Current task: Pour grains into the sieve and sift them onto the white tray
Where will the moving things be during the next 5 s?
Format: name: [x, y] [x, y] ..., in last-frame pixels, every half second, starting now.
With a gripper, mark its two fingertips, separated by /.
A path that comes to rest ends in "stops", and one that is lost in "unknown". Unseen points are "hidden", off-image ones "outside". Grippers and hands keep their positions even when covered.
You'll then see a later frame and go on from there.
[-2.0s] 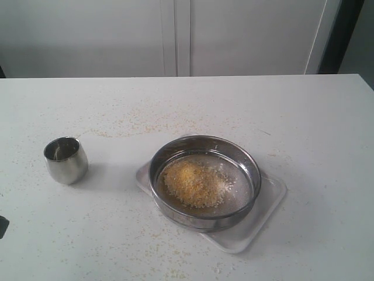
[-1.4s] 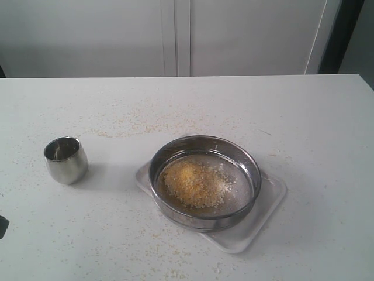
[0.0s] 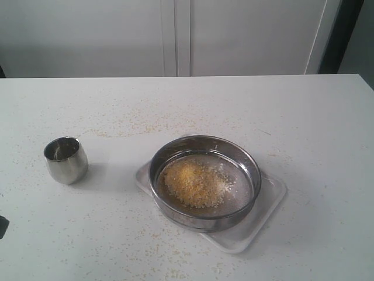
round metal sieve: [205, 183] [205, 183] [205, 183] [205, 183] [205, 183] [205, 183] [205, 183] [205, 183] [205, 183] [208, 182] [214, 175]
robot's right gripper: outside outside [373, 134]/[373, 134] [328, 139]/[328, 139] [259, 140]/[259, 140] [260, 161]/[260, 161] [249, 168]/[265, 168] [248, 181]/[264, 181] [254, 182]/[257, 183] [254, 181]/[256, 181] [262, 167]/[265, 167]

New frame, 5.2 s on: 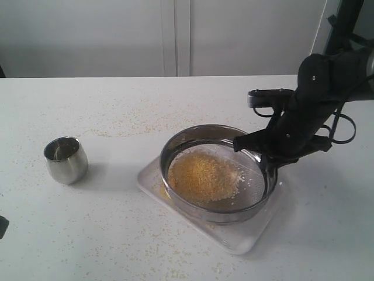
round metal sieve: [218, 174] [223, 159] [220, 162] [218, 164] [216, 166] [221, 166] [226, 167] [228, 166] [216, 163] [215, 168] [223, 169]
robot's right gripper: [263, 167]/[266, 167] [266, 163]/[268, 163] [265, 168]/[267, 168] [265, 172]/[267, 173] [260, 166]/[263, 166] [272, 171]/[274, 171] [261, 168]/[264, 168] [273, 173]/[275, 173] [260, 170]/[263, 170] [271, 173]/[274, 173] [259, 169]/[262, 170]

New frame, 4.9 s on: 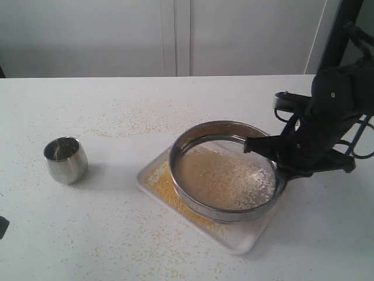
round metal sieve: [227, 172] [206, 161] [223, 161] [221, 167] [220, 161] [218, 155] [219, 157] [214, 168] [218, 153] [211, 156] [214, 157]
robot's right gripper: [277, 177]/[279, 177] [259, 166]/[261, 166] [267, 165]/[269, 165] [267, 166]/[270, 166] [262, 162]/[265, 162] [263, 155]/[266, 155] [261, 162]/[263, 162] [261, 157]/[263, 157] [260, 157]/[262, 157] [260, 146]/[263, 146] [263, 149]/[266, 150]

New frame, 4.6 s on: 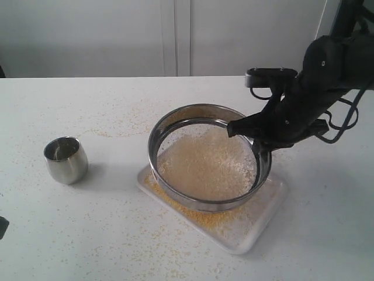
round metal sieve: [209, 157] [215, 157] [221, 157] [220, 160] [214, 164] [215, 165] [219, 164] [223, 164] [221, 161] [220, 166] [218, 169]
robot's right gripper: [258, 150]/[260, 150] [264, 147]/[267, 147] [259, 149]/[261, 149] [267, 157]/[269, 156] [265, 159]/[268, 159] [259, 157]/[262, 157] [263, 154]/[265, 154] [271, 156]/[273, 156] [269, 154]/[271, 154] [265, 159]/[267, 159] [265, 156]/[267, 156]

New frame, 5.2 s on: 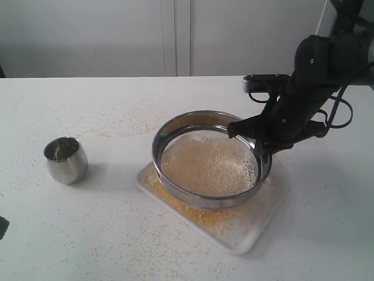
round metal sieve: [212, 160] [220, 171] [219, 169] [213, 161] [208, 154] [213, 154] [219, 154] [219, 159] [207, 172] [200, 166] [207, 138]
robot's right gripper: [256, 156]/[258, 156] [266, 155]/[268, 155] [266, 163]/[268, 162] [261, 155]/[263, 155] [250, 153]/[253, 153] [256, 146]/[259, 146] [264, 159]/[266, 159] [262, 161]/[264, 161] [255, 157]/[257, 157] [242, 166]/[244, 166] [252, 126]/[255, 126]

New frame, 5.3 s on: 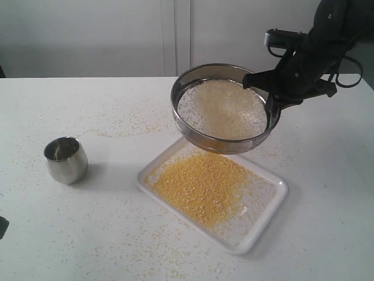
round metal sieve: [226, 109] [237, 110] [247, 111] [248, 115] [250, 117] [250, 120] stops
robot's right gripper: [268, 109]/[270, 109] [285, 103]/[287, 104] [288, 120]/[290, 121] [287, 123]/[289, 123] [291, 124]/[293, 125] [291, 128]/[293, 129] [289, 128]/[296, 130] [292, 119]/[299, 121] [303, 112]/[308, 112] [310, 102]/[310, 102] [326, 110]/[326, 110]

